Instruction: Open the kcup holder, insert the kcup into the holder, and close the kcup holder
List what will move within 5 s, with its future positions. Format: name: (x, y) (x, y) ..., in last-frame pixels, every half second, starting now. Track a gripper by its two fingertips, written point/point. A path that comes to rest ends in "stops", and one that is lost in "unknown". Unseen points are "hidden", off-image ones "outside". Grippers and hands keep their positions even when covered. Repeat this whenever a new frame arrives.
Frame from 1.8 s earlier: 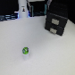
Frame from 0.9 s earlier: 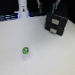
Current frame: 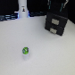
black k-cup holder drawer with silver handle: (56, 20) (56, 20) (56, 20) (56, 20) (56, 20) (56, 20) (56, 20) (56, 21) (56, 23) (55, 25) (55, 27)
robot gripper with teal finger pads: (49, 9)/(61, 11) (52, 11)/(62, 14) (52, 18)/(62, 21) (51, 22)/(60, 25) (51, 23)/(59, 26) (52, 23)/(59, 25) (51, 24)/(59, 26) (51, 25)/(58, 27) (50, 28)/(58, 31) (49, 31)/(57, 34) (48, 35)/(56, 38)

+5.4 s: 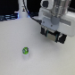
robot gripper with teal finger pads: (46, 37)/(56, 41) (44, 36)/(55, 44) (39, 37)/(49, 48) (34, 39)/(41, 52) (31, 42)/(35, 55) (28, 44)/(30, 57) (26, 48)/(26, 59) (25, 50)/(26, 59) (27, 49)/(28, 56) (28, 47)/(29, 54) (31, 41)/(33, 47)

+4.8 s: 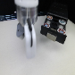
white k-cup with green lid: hidden (37, 35) (44, 24) (50, 21) (55, 17) (58, 16) (59, 17) (57, 20) (57, 21) stops
robot gripper with teal finger pads: (29, 47)/(30, 53) (34, 32)/(37, 38) (41, 21)/(46, 26) (47, 17)/(52, 22) (52, 14)/(58, 17) (54, 13)/(61, 16) (55, 15)/(61, 17) (54, 18)/(60, 20) stops

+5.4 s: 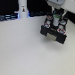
white k-cup with green lid: (56, 20) (56, 21) (57, 21) (57, 19) (57, 20) (56, 21) (57, 21) (56, 20) (55, 20) (55, 22) (55, 24)
robot gripper with teal finger pads: (54, 18)/(60, 20) (53, 19)/(59, 21) (54, 18)/(60, 21) (54, 17)/(60, 19) (54, 18)/(60, 20) (54, 19)/(60, 21) (54, 19)/(60, 21) (53, 17)/(59, 20) (52, 17)/(58, 20) (52, 19)/(58, 22) (52, 22)/(58, 24)

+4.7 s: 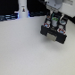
white k-cup with green lid: (55, 22) (54, 25) (54, 26) (54, 26) (54, 26) (54, 26) hidden hidden hidden hidden hidden
black k-cup holder drawer with silver handle: (54, 29) (54, 29) (54, 29) (54, 29) (54, 29) (54, 29) (55, 29) (55, 28) (55, 27) (55, 25) (56, 22)
robot gripper with teal finger pads: (52, 20)/(58, 23) (52, 23)/(58, 25) (51, 20)/(61, 24) (49, 23)/(61, 27) (47, 27)/(59, 32) (45, 31)/(58, 37) (46, 34)/(59, 39) (48, 36)/(60, 40) (50, 36)/(62, 39) (54, 33)/(65, 35) (56, 29)/(66, 30)

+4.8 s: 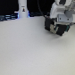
black k-cup holder drawer with silver handle: (56, 23) (56, 21) (56, 21) (56, 21) (56, 21) (56, 21) (56, 21) (56, 21) (56, 20) stops
robot gripper with teal finger pads: (56, 30)/(66, 31) (56, 28)/(65, 29) (56, 28)/(64, 30) (56, 30)/(64, 31) (56, 30)/(64, 31) (58, 28)/(68, 28) (60, 27)/(70, 26) (62, 25)/(72, 24) (62, 26)/(70, 25) (61, 27)/(70, 26) (62, 26)/(71, 25)

